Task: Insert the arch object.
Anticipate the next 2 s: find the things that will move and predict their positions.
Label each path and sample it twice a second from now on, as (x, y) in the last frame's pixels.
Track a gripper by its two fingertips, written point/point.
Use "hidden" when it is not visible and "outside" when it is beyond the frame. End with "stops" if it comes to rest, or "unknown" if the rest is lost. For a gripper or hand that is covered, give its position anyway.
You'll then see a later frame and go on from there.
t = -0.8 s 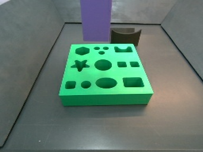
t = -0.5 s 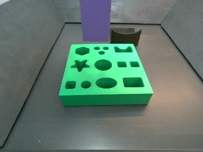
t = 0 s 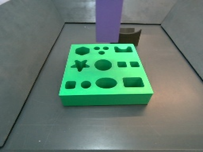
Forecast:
purple arch block: (109, 15) (118, 21) (125, 25) (128, 30) (128, 38)
robot gripper: outside (107, 8)/(132, 8) (115, 14)/(139, 14) (118, 20)/(142, 20) (118, 30)/(141, 31)

